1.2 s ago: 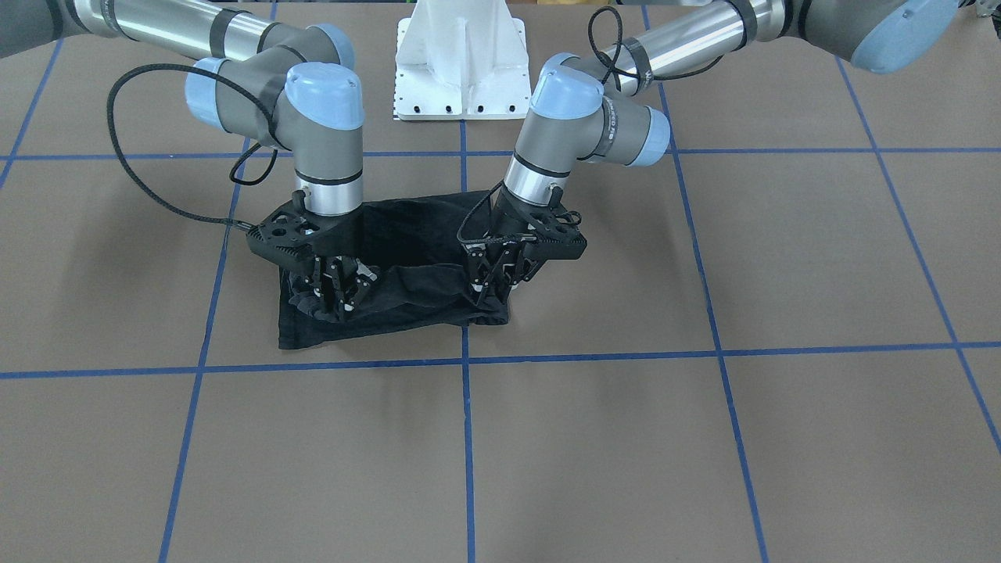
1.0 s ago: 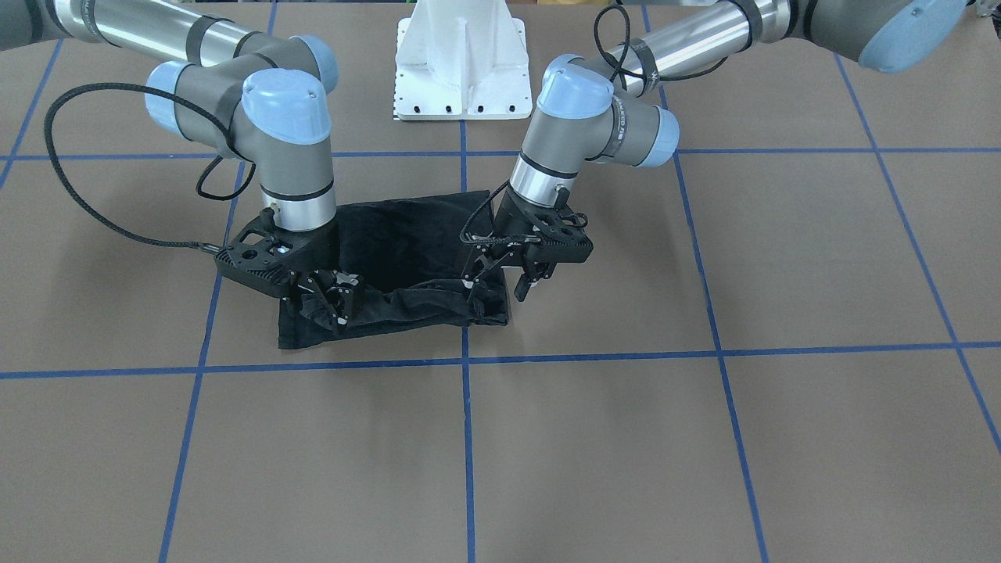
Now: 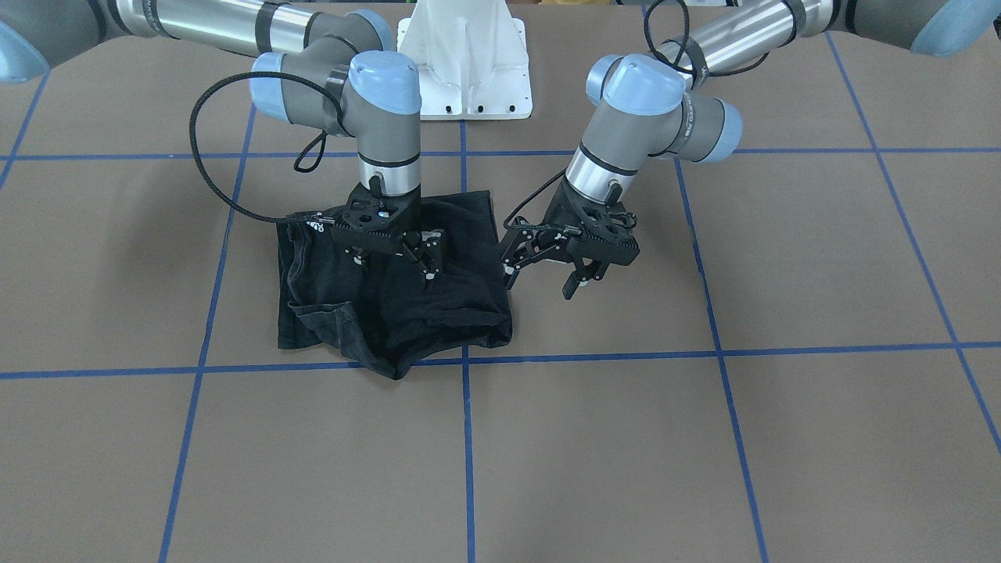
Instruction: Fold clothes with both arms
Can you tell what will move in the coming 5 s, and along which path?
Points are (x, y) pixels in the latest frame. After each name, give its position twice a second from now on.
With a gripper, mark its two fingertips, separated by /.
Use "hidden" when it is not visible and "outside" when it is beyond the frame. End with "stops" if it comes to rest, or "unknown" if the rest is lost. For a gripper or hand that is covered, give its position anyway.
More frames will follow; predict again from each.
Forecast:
black folded shirt: (393, 280) (389, 282) (385, 284) (369, 300) (343, 329) (316, 357) stops
robot's left gripper: (563, 296)/(508, 286) (563, 296)/(509, 286) (571, 296)/(518, 287) (569, 292)/(515, 281) (569, 291)/(515, 281) (573, 290)/(519, 279) (604, 265)/(546, 251) (772, 236)/(703, 222) (984, 218)/(905, 211) outside outside
robot's right gripper: (423, 288)/(369, 276) (403, 303)/(371, 297) (382, 296)/(381, 296) (327, 332)/(327, 332) (291, 370)/(290, 370) (303, 384)/(251, 376) (249, 396)/(177, 395) (37, 350)/outside outside outside outside

